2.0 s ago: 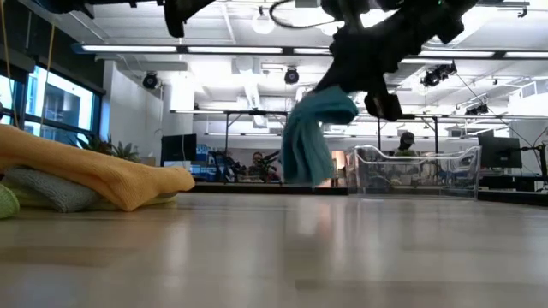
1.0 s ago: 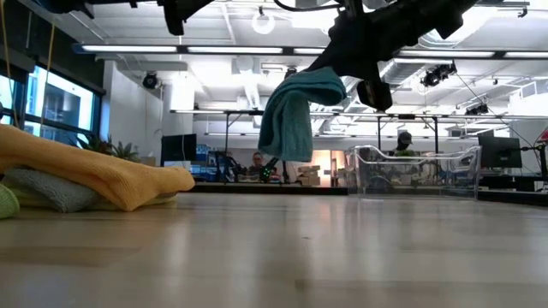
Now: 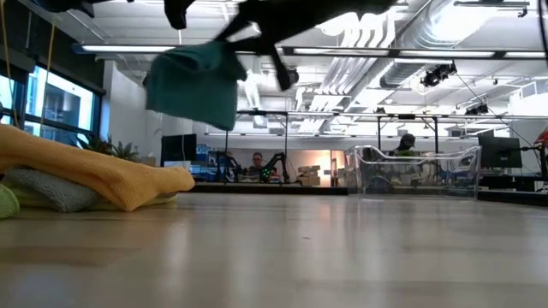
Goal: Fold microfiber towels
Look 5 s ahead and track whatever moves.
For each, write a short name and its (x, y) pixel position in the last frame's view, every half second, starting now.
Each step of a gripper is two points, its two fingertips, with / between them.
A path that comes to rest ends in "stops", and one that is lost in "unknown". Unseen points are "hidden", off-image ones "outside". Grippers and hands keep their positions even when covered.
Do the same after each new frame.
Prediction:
teal towel: (193, 83) (161, 109) (129, 135) (118, 150) (121, 154) (123, 160) stops
robot's left gripper: outside outside outside outside outside outside outside outside (189, 13)/outside (82, 70)/(20, 22) outside
robot's right gripper: (210, 51)/(210, 51) (117, 49)/(117, 49) (103, 114)/(103, 114) (135, 139)/(135, 139) (146, 121)/(169, 142) (233, 150)/(262, 159) (331, 143)/(351, 149) (345, 20)/(350, 49) (346, 5)/(349, 32) outside/(347, 19) (340, 1)/(347, 26)

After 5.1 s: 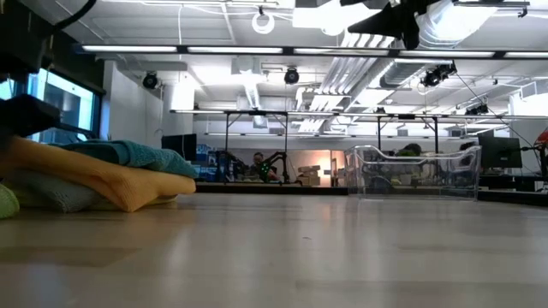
green towel: (5, 202) (5, 202) (5, 202) (21, 150) (115, 99) (383, 110) (305, 156) (301, 194) (304, 195) stops
robot's left gripper: outside outside outside outside outside outside (279, 70)/(279, 70) (242, 202)/(242, 202) (242, 218)/(242, 218) (257, 211)/(255, 212) (259, 117)/(253, 103)
robot's right gripper: (339, 4)/(346, 29) (337, 12)/(345, 35) (337, 13)/(346, 36) (336, 5)/(343, 31) outside/(339, 23) outside (362, 0)/(365, 32) (348, 117)/(356, 135) (362, 161)/(369, 170) (360, 160)/(367, 171) (357, 134)/(363, 149)

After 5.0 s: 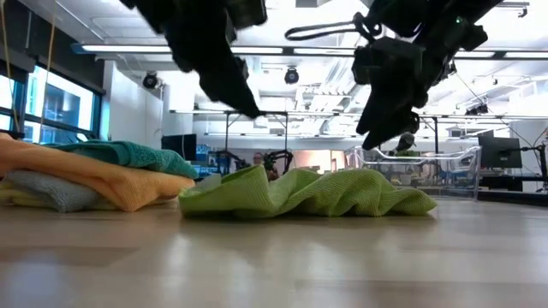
green towel: (306, 194) (306, 194) (306, 194) (306, 194) (306, 194) (310, 190) (311, 166) (314, 165) (306, 160) (305, 157) (305, 154)
robot's left gripper: (261, 123)/(255, 110) (260, 105)/(257, 83) (248, 129)/(248, 106) (261, 113)/(264, 85) (261, 114)/(265, 87) (253, 104)/(256, 84) (257, 102)/(261, 82) (270, 145)/(273, 127) (272, 154)/(273, 133) (280, 149)/(275, 130) (280, 136)/(281, 126)
robot's right gripper: (357, 136)/(363, 151) (356, 129)/(362, 143) (390, 178)/(397, 183) (410, 202)/(419, 206) (425, 219)/(428, 218) (404, 162)/(404, 162) (358, 71)/(358, 71) (365, 70)/(365, 70) (357, 61)/(357, 61) (354, 50)/(354, 50) (355, 48)/(355, 48)

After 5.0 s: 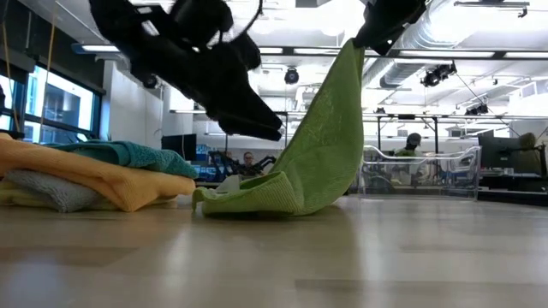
green towel: (305, 154) (306, 154) (306, 152) (301, 142) (305, 135) (306, 120) (315, 120) (335, 146) (365, 169) (377, 163) (370, 145)
robot's left gripper: (280, 138)/(281, 127) (286, 181)/(284, 172) (260, 178)/(257, 176) (235, 189)/(235, 189) (235, 116)/(235, 116) (237, 49)/(237, 49) (237, 54)/(237, 54) (230, 120)/(230, 120) (219, 184)/(219, 184) (201, 173)/(201, 173) (180, 144)/(180, 144)
robot's right gripper: (355, 48)/(355, 48) (348, 41)/(348, 41) (359, 50)/(359, 50) (350, 27)/(350, 27) (359, 13)/(359, 13) (375, 34)/(375, 34) (387, 28)/(387, 28) (432, 93)/(432, 93) (475, 114)/(475, 114) (538, 101)/(538, 101) outside

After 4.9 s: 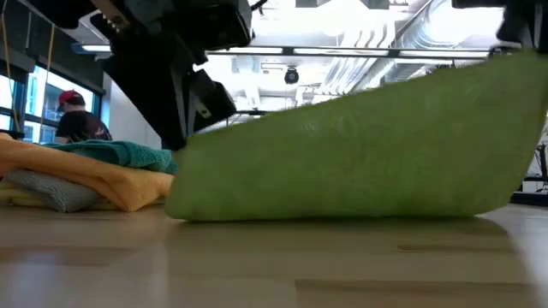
green towel: (372, 149) (360, 127) (366, 164) (368, 173) (369, 181) (384, 191) (390, 197) (384, 201) (378, 205) stops
robot's left gripper: (184, 156)/(183, 156) (218, 70)/(218, 70) (253, 123)/(253, 123) (258, 173)/(258, 173) (253, 170)/(253, 170) (249, 171)/(249, 171) (246, 133)/(246, 136) (256, 52)/(260, 37) (254, 34)/(254, 13) (257, 72)/(262, 58) (289, 152)/(299, 145)
robot's right gripper: outside (500, 33)/(500, 33) (469, 104)/(469, 104) (464, 143)/(464, 143) (455, 143)/(455, 143) (460, 147)/(460, 147) (452, 144)/(452, 144) (443, 140)/(456, 145) (434, 124)/(444, 132) (409, 92)/(422, 102) (407, 92)/(420, 102)

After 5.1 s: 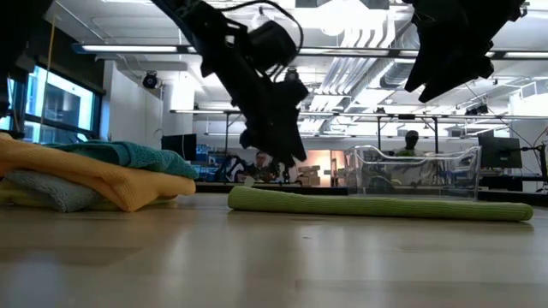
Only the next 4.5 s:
green towel: (377, 205) (377, 205) (377, 205) (377, 205) (377, 205) (377, 205) (375, 205) (368, 204) (340, 202) (314, 201)
robot's left gripper: (291, 163)/(301, 157) (300, 181)/(308, 178) (298, 192)/(304, 191) (291, 195)/(303, 193) (298, 188)/(299, 188) (296, 182)/(299, 182) (292, 196)/(303, 196) (295, 195)/(296, 195) (275, 173)/(275, 173) (244, 188)/(245, 188)

